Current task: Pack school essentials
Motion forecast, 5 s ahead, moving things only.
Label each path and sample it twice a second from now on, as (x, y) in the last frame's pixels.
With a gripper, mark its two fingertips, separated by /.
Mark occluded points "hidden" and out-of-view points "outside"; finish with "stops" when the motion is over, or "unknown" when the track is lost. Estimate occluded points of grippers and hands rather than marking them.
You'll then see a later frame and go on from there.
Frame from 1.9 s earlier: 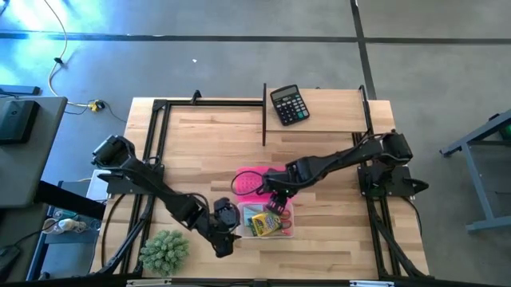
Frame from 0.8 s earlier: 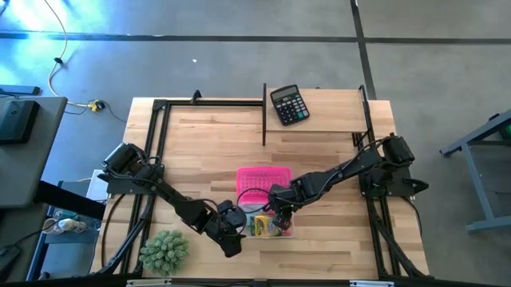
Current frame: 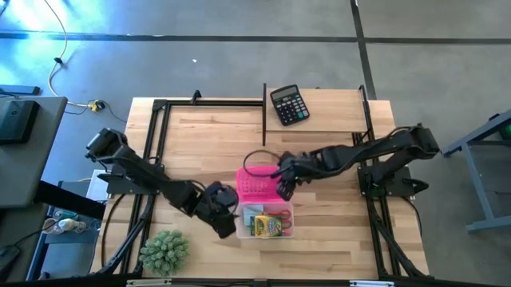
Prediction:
clear pencil box with pink lid: (264, 203) (264, 203) (264, 203) (264, 203) (264, 203) (264, 203) (265, 204) (262, 203) (258, 199) (257, 198) (254, 197)
robot's left gripper: (236, 206)/(239, 217) (219, 169)/(224, 178) (219, 165)/(224, 174) (220, 164)/(224, 173) (220, 164)/(224, 173) (221, 164)/(225, 173) (221, 162)/(224, 171) (222, 165)/(224, 174) (222, 157)/(224, 165) (227, 149)/(229, 157) (232, 152)/(234, 159)
robot's right gripper: (277, 184)/(282, 177) (283, 156)/(290, 152) (288, 162)/(296, 159) (287, 176)/(294, 174) (286, 177)/(294, 176) (288, 176)/(291, 176) (289, 176)/(289, 176) (288, 176)/(288, 176) (284, 171)/(284, 171) (283, 168)/(283, 168) (279, 167)/(279, 167)

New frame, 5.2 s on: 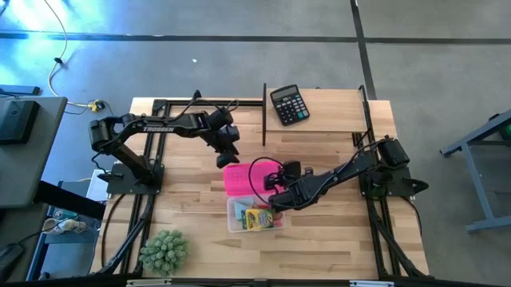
robot's left gripper: (238, 155)/(239, 162) (240, 162)/(239, 170) (240, 163)/(240, 170) (240, 163)/(240, 170) (240, 163)/(240, 170) (240, 163)/(240, 171) (240, 164)/(240, 172) (240, 168)/(240, 175) (240, 171)/(239, 178) (242, 178)/(240, 186) (241, 183)/(239, 192)
robot's right gripper: (279, 166)/(279, 166) (278, 167)/(278, 167) (276, 167)/(277, 167) (274, 167)/(279, 167) (274, 175)/(279, 173) (266, 215)/(270, 212) (264, 217)/(268, 214) (268, 242)/(271, 238) (266, 236)/(270, 232) (259, 226)/(263, 223) (254, 230)/(258, 227)

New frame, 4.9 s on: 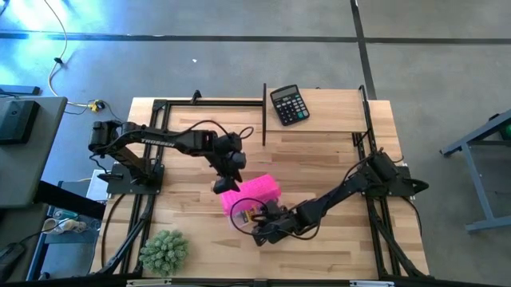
robot's left gripper: (241, 183)/(239, 191) (229, 189)/(227, 199) (220, 201)/(219, 211) (217, 204)/(220, 214) (217, 206)/(220, 215) (219, 200)/(222, 210) (221, 191)/(224, 200) (217, 189)/(219, 199) (213, 184)/(215, 194) (209, 174)/(211, 183) (210, 172)/(212, 182)
robot's right gripper: (255, 228)/(258, 225) (255, 236)/(259, 232) (269, 194)/(274, 191) (277, 184)/(283, 182) (278, 186)/(283, 183) (279, 195)/(284, 192) (282, 206)/(287, 203) (284, 202)/(290, 199) (247, 202)/(252, 199) (250, 206)/(250, 206) (254, 208)/(254, 208)

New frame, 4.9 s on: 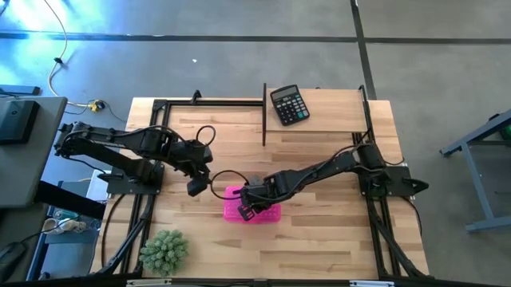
robot's left gripper: (210, 173)/(212, 183) (210, 172)/(212, 182) (210, 174)/(211, 183) (207, 170)/(208, 180) (196, 151)/(196, 162) (194, 154)/(193, 165) (195, 160)/(194, 167) (197, 164)/(197, 165) stops
robot's right gripper: (253, 207)/(253, 207) (257, 209)/(257, 209) (258, 200)/(258, 200) (254, 188)/(254, 188) (240, 167)/(240, 167) (241, 149)/(241, 149) (269, 130)/(269, 130) (288, 130)/(288, 130) (310, 138)/(310, 138) (318, 147)/(318, 147) (320, 155)/(320, 155)

